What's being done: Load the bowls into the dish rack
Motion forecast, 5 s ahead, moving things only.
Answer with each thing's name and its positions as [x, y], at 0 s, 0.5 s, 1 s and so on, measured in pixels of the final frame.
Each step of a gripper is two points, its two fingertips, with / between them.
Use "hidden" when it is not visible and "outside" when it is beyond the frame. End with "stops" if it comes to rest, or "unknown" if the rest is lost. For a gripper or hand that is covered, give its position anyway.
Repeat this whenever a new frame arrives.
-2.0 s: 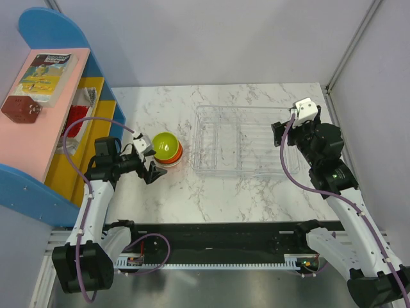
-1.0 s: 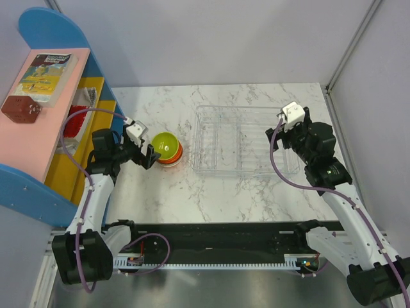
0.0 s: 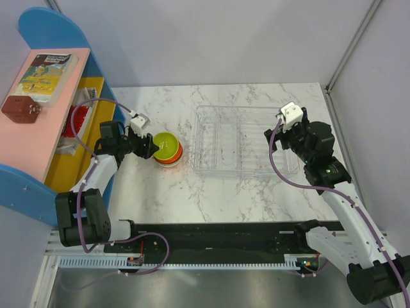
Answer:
lime green bowl: [165, 146] [165, 146] [165, 147] [163, 148] [166, 140] [190, 144] [201, 146] [205, 147] stops
robot's left gripper: [149, 141]/[159, 147] [153, 143]/[157, 146] [154, 141]/[156, 142] [155, 140]/[156, 140] [157, 131]/[157, 131] [188, 130]/[188, 131] [200, 132]/[200, 132] [204, 132]/[204, 133] stops
robot's right gripper: [265, 132]/[287, 118] [265, 133]/[287, 118] [265, 133]/[287, 118] [263, 132]/[284, 118] [244, 122]/[260, 107] [226, 120]/[233, 114] [217, 134]/[222, 131] [213, 142]/[219, 141] [210, 147]/[214, 147] stops

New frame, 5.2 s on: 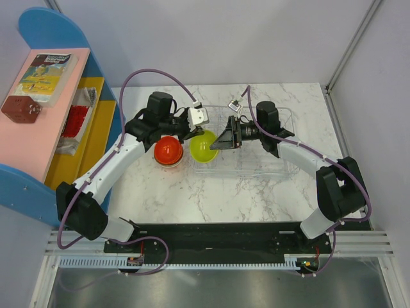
lime green bowl: [204, 146] [204, 149] [211, 138] [231, 116] [245, 119] [240, 120] [233, 123] [228, 126] stops
robot's left gripper: [204, 132]/[204, 132] [202, 120]/[207, 140] [164, 105]/[179, 121] [142, 126]/[159, 138] [141, 131]/[158, 142] stops
robot's right gripper: [210, 148]/[213, 148] [209, 150]/[213, 150] [214, 143]/[222, 139] [238, 116]/[250, 103] [243, 125]/[249, 109] [238, 125]/[243, 108] [235, 127]/[238, 111] [232, 131]/[234, 114] [232, 133]/[232, 116] [232, 135]/[232, 119] [232, 137]/[232, 118]

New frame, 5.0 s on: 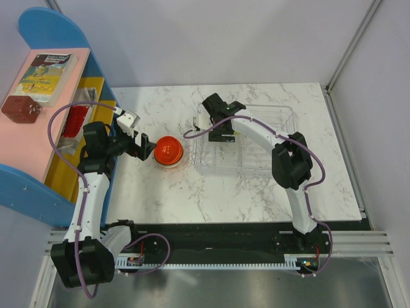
robot's left gripper: [138, 132]/[156, 143] [139, 132]/[156, 144] [138, 132]/[155, 143] [138, 132]/[155, 143] [138, 132]/[155, 143] [141, 138]/[157, 148] [143, 140]/[158, 150] [146, 138]/[158, 146] [156, 141]/[162, 146] [161, 143]/[161, 144] [160, 139]/[160, 140]
robot's right gripper: [232, 137]/[232, 118] [230, 135]/[231, 115] [224, 135]/[228, 114] [226, 138]/[232, 120] [225, 138]/[232, 121] [225, 138]/[231, 120] [223, 137]/[230, 119] [224, 131]/[232, 111] [221, 136]/[228, 116] [220, 138]/[227, 117] [218, 139]/[225, 118]

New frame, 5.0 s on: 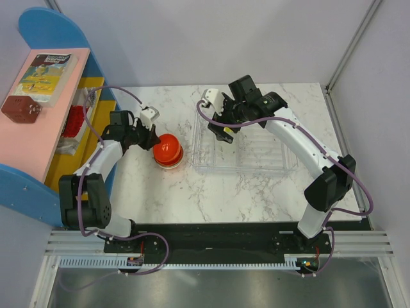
orange bowl: [167, 148] [168, 145] [172, 145] [179, 147] [181, 147] [183, 148] [182, 147] [181, 147] [184, 148] [204, 131] [220, 136]
robot's left gripper: [160, 140]/[160, 140] [160, 135]/[160, 136] [167, 134]/[168, 135] [176, 135]/[176, 135] [177, 134]/[177, 135] [178, 135]/[178, 135] [178, 134]/[178, 134] [177, 134]/[178, 134] [173, 126]/[183, 143] [151, 122]/[164, 135] [149, 134]/[162, 147]
robot's right gripper: [218, 138]/[225, 118] [205, 145]/[211, 128] [189, 150]/[193, 142] [187, 143]/[189, 145] [188, 143]/[190, 145] [187, 147]/[190, 148] [187, 147]/[190, 147] [187, 147]/[190, 147] [188, 147]/[193, 146] [209, 134]/[219, 122] [234, 137]/[243, 121]

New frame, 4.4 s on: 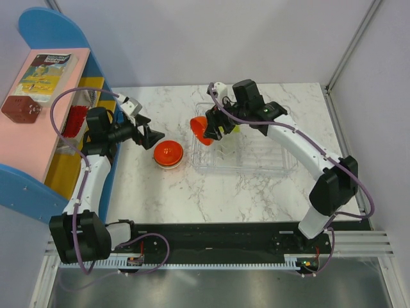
orange bowl: [202, 130] [218, 135] [234, 140] [235, 143] [230, 146] [228, 146] stops
robot's left gripper: [151, 120]/[165, 134] [149, 133]/[162, 146] [149, 137]/[162, 149] stops
robot's right gripper: [204, 135]/[213, 125] [233, 136]/[241, 121] [234, 145]/[239, 128] [235, 148]/[239, 131] [231, 152]/[234, 135] [229, 152]/[231, 135] [227, 153]/[228, 136] [226, 156]/[226, 140] [226, 156]/[226, 140] [224, 160]/[225, 139] [222, 152]/[226, 131]

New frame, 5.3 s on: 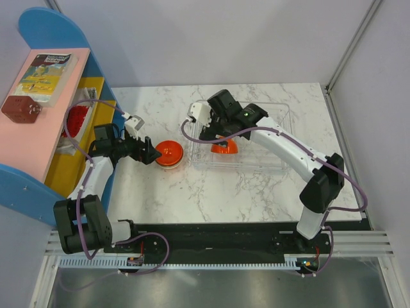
orange bowl: [168, 153] [168, 153] [168, 153] [167, 157] [170, 153] [176, 148] [182, 144] [186, 143] stops
robot's left gripper: [147, 145]/[161, 153] [151, 149]/[160, 154] [155, 151]/[158, 152] [157, 149]/[157, 149] [162, 143]/[162, 143] [167, 136]/[167, 136] [178, 131]/[178, 131] [180, 129]/[180, 129] [181, 128]/[181, 128] [182, 126]/[182, 126] [181, 124]/[182, 126]
robot's right gripper: [218, 139]/[225, 116] [214, 138]/[223, 115] [213, 138]/[222, 116] [211, 139]/[221, 117] [207, 140]/[217, 119] [203, 130]/[215, 123] [197, 134]/[202, 134] [193, 140]/[198, 140] [192, 142]/[197, 143] [191, 141]/[194, 144] [191, 142]/[192, 145]

